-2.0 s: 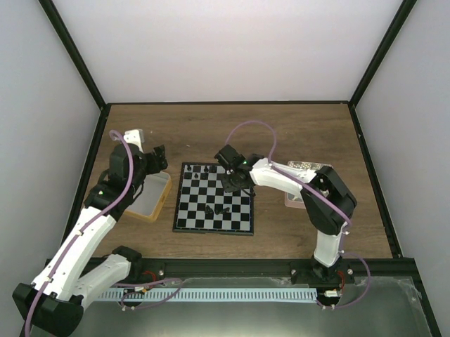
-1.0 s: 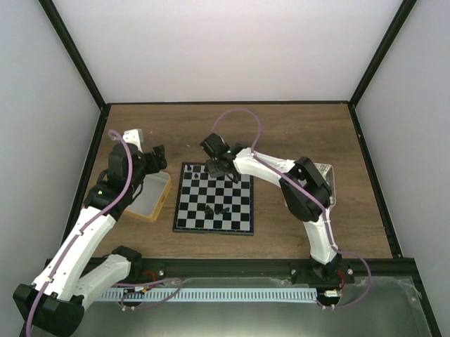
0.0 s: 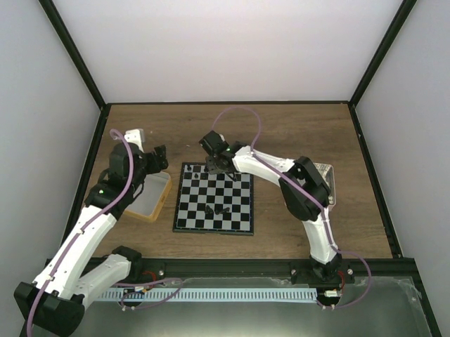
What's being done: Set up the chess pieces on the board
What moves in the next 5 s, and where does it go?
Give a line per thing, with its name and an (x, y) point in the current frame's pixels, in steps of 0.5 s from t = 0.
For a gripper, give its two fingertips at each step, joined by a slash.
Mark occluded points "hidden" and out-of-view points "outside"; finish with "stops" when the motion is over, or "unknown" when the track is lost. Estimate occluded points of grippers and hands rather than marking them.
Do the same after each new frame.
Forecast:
robot's left gripper: (140, 150)/(164, 146) (153, 150)/(175, 149) (191, 173)/(204, 174) (205, 201)/(215, 203) (204, 206)/(210, 207) (206, 202)/(210, 202) (206, 203)/(210, 204) (208, 202)/(209, 202) (213, 183)/(214, 183) (212, 173)/(213, 173) (212, 174)/(213, 174)
robot's right gripper: (215, 165)/(223, 163) (224, 160)/(235, 159) (245, 182)/(257, 182) (245, 187)/(256, 187) stops

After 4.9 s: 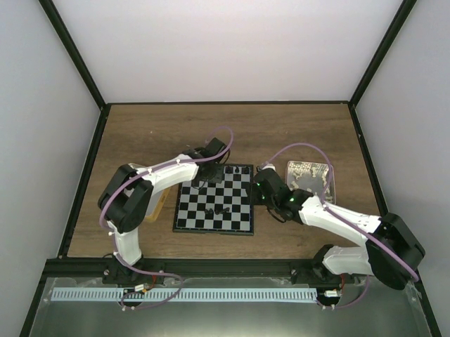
robot's left gripper: (212, 174)/(213, 174) (210, 174)/(214, 175) (206, 171)/(216, 173) (205, 202)/(211, 204) (204, 209)/(208, 210) (205, 206)/(205, 206) (217, 183)/(218, 183) (220, 177)/(221, 177) (219, 174)/(220, 174) stops
robot's right gripper: (246, 189)/(257, 189) (246, 189)/(257, 189) (246, 189)/(257, 189) (246, 189)/(257, 189) (246, 189)/(257, 189) (246, 189)/(257, 189) (253, 181)/(264, 182) (265, 180)/(276, 182) stops

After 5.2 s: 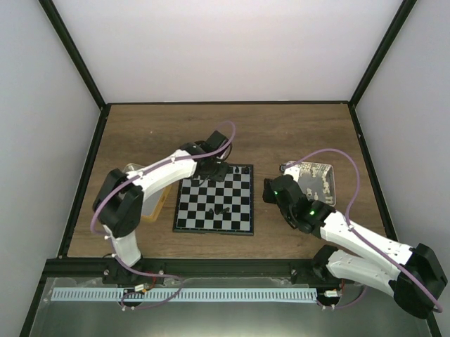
black pawn: (211, 211) hidden hidden hidden hidden hidden hidden hidden hidden (229, 176) hidden
robot's left gripper: (215, 172)/(221, 174) (208, 200)/(214, 203) (209, 205)/(215, 208) (211, 205)/(212, 205) (227, 184)/(228, 185) (229, 174)/(230, 175) (229, 174)/(230, 175) (227, 173)/(229, 174) (227, 171)/(233, 174) (203, 150)/(217, 154) (155, 141)/(179, 144)
robot's right gripper: (265, 180)/(276, 182) (266, 180)/(278, 182) (268, 180)/(279, 182) (268, 180)/(279, 183) (270, 180)/(281, 182) (271, 181)/(282, 183) (271, 181)/(282, 183) (271, 182)/(282, 184) (270, 182)/(281, 184) (253, 190)/(265, 190) (226, 192)/(237, 190)

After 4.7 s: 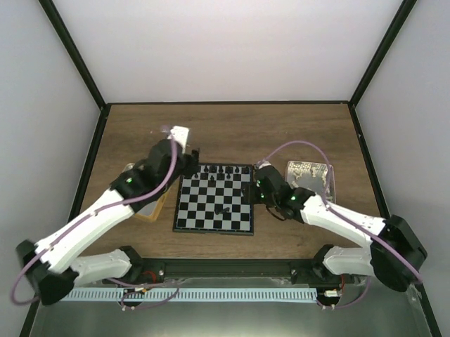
black pawn: (217, 210) (217, 210) hidden hidden hidden hidden hidden hidden hidden hidden (237, 177)
robot's left gripper: (179, 144)/(198, 149) (148, 142)/(174, 145) (148, 141)/(174, 144) (148, 142)/(174, 144) (148, 142)/(174, 144) (149, 142)/(175, 145) (148, 143)/(174, 146) (150, 143)/(176, 146) (151, 143)/(177, 146) (151, 143)/(178, 146) (176, 147)/(199, 154)
robot's right gripper: (241, 188)/(253, 188) (219, 202)/(229, 199) (213, 210)/(221, 206) (213, 211)/(218, 209) (214, 209)/(216, 208) (221, 189)/(223, 189) (239, 178)/(241, 178) (237, 178)/(239, 178) (235, 175)/(240, 174) (234, 173)/(242, 172) (238, 181)/(251, 181)

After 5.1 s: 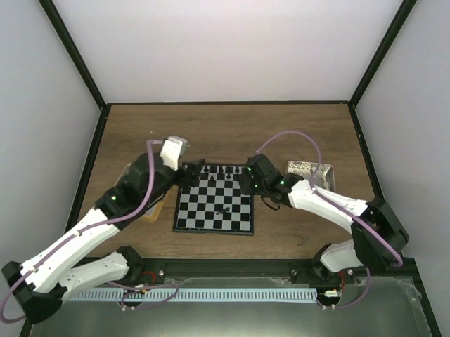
black pawn: (226, 209) (226, 209) (226, 209) hidden hidden hidden hidden (229, 226) stops
robot's left gripper: (184, 151)/(205, 160) (204, 205)/(215, 207) (215, 215)/(224, 218) (215, 213)/(223, 217) (217, 213)/(221, 215) (220, 213)/(221, 213) (228, 204)/(229, 205) (230, 192)/(231, 193) (224, 190)/(225, 190) (226, 198)/(227, 199) (209, 210)/(210, 210)
robot's right gripper: (240, 182)/(253, 182) (241, 183)/(253, 183) (241, 183)/(254, 183) (242, 182)/(255, 182) (242, 181)/(255, 181) (243, 181)/(256, 181) (235, 192)/(247, 194) (238, 183)/(246, 183) (238, 191)/(247, 193) (248, 193)/(260, 196) (259, 190)/(272, 193)

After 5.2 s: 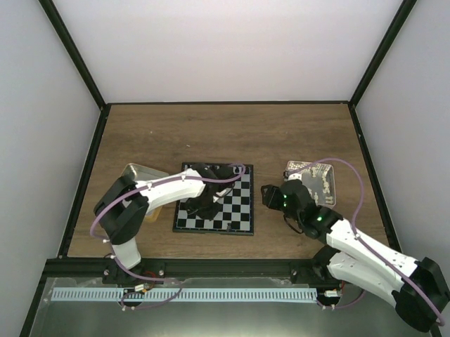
robot's left gripper: (203, 215)/(203, 216) (202, 218)/(204, 219) (204, 215)/(206, 216) (201, 214)/(208, 218) (195, 207)/(210, 209) (197, 217)/(210, 214) (200, 223)/(209, 219) (199, 226)/(208, 223) (202, 227)/(209, 224) (205, 224)/(210, 222) (207, 226)/(215, 224)
robot's right gripper: (262, 187)/(275, 191) (263, 190)/(277, 193) (261, 192)/(274, 195) (259, 193)/(273, 195) (256, 195)/(269, 197) stops

